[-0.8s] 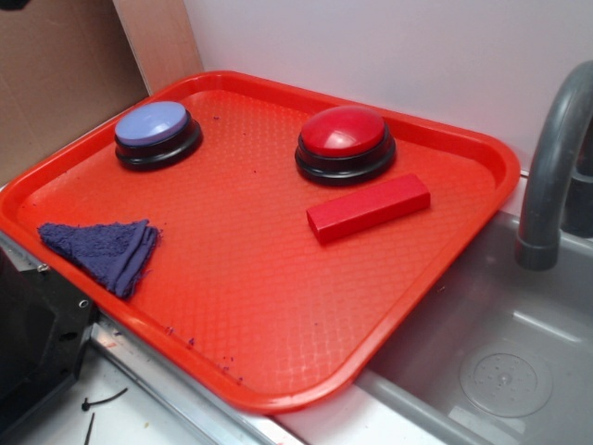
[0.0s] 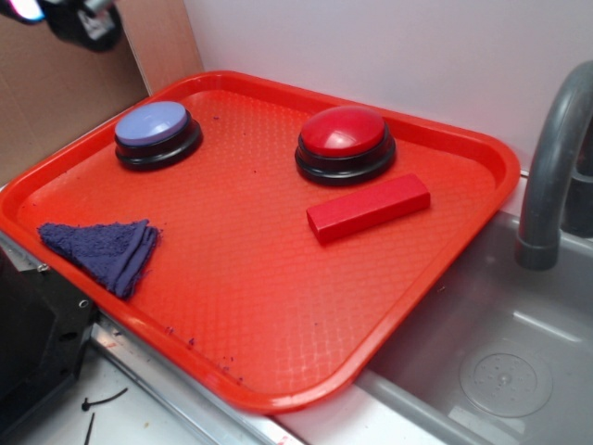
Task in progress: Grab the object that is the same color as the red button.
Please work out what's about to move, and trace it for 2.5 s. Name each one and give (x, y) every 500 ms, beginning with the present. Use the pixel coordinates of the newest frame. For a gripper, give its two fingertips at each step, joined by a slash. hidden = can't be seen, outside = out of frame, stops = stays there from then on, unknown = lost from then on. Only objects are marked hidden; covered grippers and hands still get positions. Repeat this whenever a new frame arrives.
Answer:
robot's right gripper: (52, 22)/(107, 40) (168, 84)/(226, 108) (251, 143)/(308, 175) (295, 182)/(348, 219) (331, 195)/(376, 230) (339, 207)/(371, 233)

